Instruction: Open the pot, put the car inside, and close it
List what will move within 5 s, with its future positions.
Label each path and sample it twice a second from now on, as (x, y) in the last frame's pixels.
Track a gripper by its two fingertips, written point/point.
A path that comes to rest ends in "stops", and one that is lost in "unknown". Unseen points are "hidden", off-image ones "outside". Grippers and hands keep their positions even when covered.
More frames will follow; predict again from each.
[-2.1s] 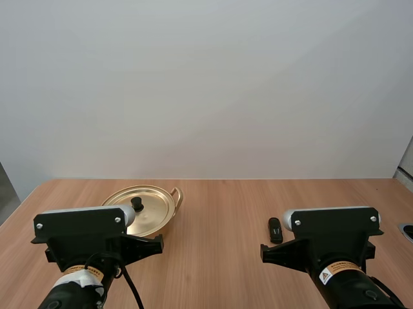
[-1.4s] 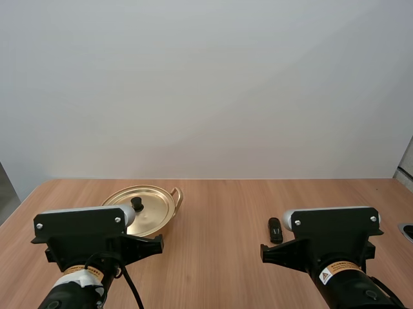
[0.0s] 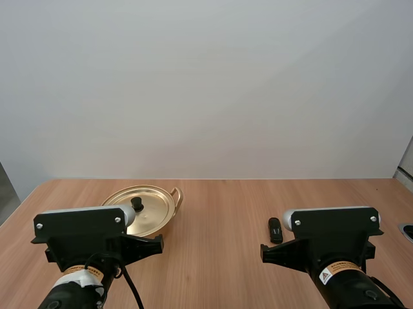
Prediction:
robot's left gripper: (123, 220)/(123, 220) (123, 220)/(123, 220) (123, 220)/(123, 220) (123, 220)/(123, 220) (123, 220)/(123, 220) (123, 219)/(123, 219) (111, 180)/(111, 180) (47, 84)/(47, 84) outside outside (123, 122)/(123, 122)
robot's right gripper: (299, 229)/(299, 229) (299, 229)/(299, 229) (299, 229)/(299, 229) (299, 229)/(299, 229) (299, 229)/(299, 229) (299, 229)/(299, 229) (303, 202)/(303, 202) (317, 154)/(317, 154) (346, 110)/(346, 110) (341, 101)/(341, 101) (322, 144)/(322, 144)

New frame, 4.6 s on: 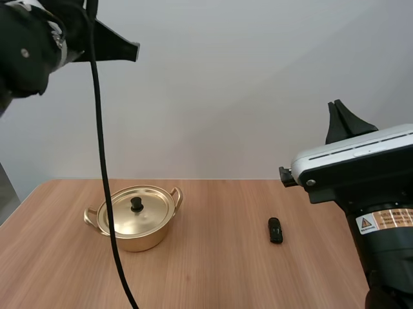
gold pot lid with black knob: (136, 211) (136, 211) (136, 211) (136, 211) (136, 211) (136, 196) (135, 158) (133, 120) (126, 70) (118, 30) (116, 22)
robot's left gripper: (87, 21)/(87, 21) (126, 139)/(126, 139) (115, 188)/(143, 196) (125, 193)/(150, 201) (127, 198)/(151, 205) (132, 203)/(142, 207) (133, 178)/(144, 182) (132, 138)/(144, 141) (110, 41)/(127, 46) (100, 15)/(119, 20) (98, 11)/(117, 16)
robot's right gripper: (337, 107)/(337, 107) (318, 154)/(318, 154) (316, 160)/(316, 160) (315, 160)/(315, 160) (315, 161)/(315, 161) (315, 162)/(315, 162) (301, 130)/(301, 130) (300, 114)/(300, 114) (274, 171)/(278, 169) (260, 211)/(281, 205) (268, 220)/(290, 213)

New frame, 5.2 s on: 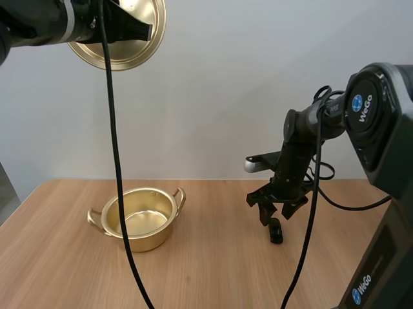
gold pot lid with black knob: (116, 22) (116, 22) (114, 19) hidden hidden hidden hidden hidden hidden hidden (80, 27)
black toy car: (276, 230) (276, 230) (276, 230) (242, 182) (208, 133) (158, 179) (139, 205) (141, 217) (140, 224) stops
robot's left gripper: (98, 11)/(117, 16) (98, 11)/(117, 16) (97, 9)/(116, 15) outside outside outside outside outside outside outside outside
robot's right gripper: (263, 222)/(286, 217) (263, 232)/(284, 227) (269, 238)/(281, 235) (256, 203)/(268, 199) (205, 141)/(217, 135) (141, 184)/(151, 174) (139, 211)/(146, 200) (142, 226)/(149, 216) (137, 229)/(150, 210) (129, 195)/(146, 173) (201, 117)/(201, 116)

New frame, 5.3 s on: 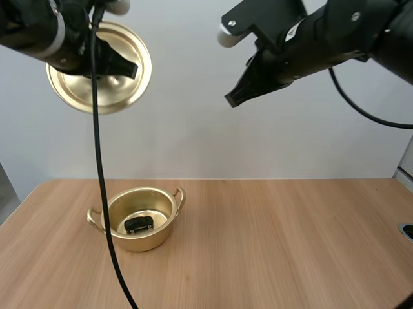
gold pot lid with black knob: (99, 68) (118, 127) (138, 186) (137, 211) stops
robot's left gripper: (89, 62)/(106, 68) (122, 140)/(134, 143) (131, 178)/(142, 180) (131, 203)/(142, 205) (125, 198)/(152, 203) (101, 93)/(135, 105) (121, 51)/(122, 52) (90, 101)/(90, 101) (82, 160)/(82, 160) (102, 204)/(102, 204) (107, 223)/(107, 223)
robot's right gripper: (249, 79)/(249, 79) (297, 41)/(298, 41) (304, 24)/(304, 24) (306, 25)/(306, 25) (306, 25)/(306, 25) (304, 28)/(304, 28) outside (325, 31)/(325, 31) (304, 158)/(304, 158) (302, 193)/(302, 193) (293, 218)/(293, 218)

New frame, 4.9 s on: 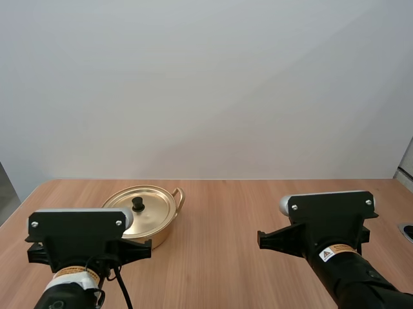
robot's left gripper: (107, 223)/(107, 223) (110, 223)/(110, 223) (110, 222)/(110, 222) (110, 222)/(110, 222) (116, 220)/(116, 220) stops
robot's right gripper: (294, 215)/(294, 215) (296, 223)/(296, 223) (296, 224)/(296, 224) (297, 223)/(297, 223) (297, 223)/(297, 223) (297, 223)/(297, 223) (292, 229)/(292, 229) (284, 229)/(284, 229) (286, 229)/(286, 229) (295, 229)/(295, 229) (295, 229)/(295, 229)

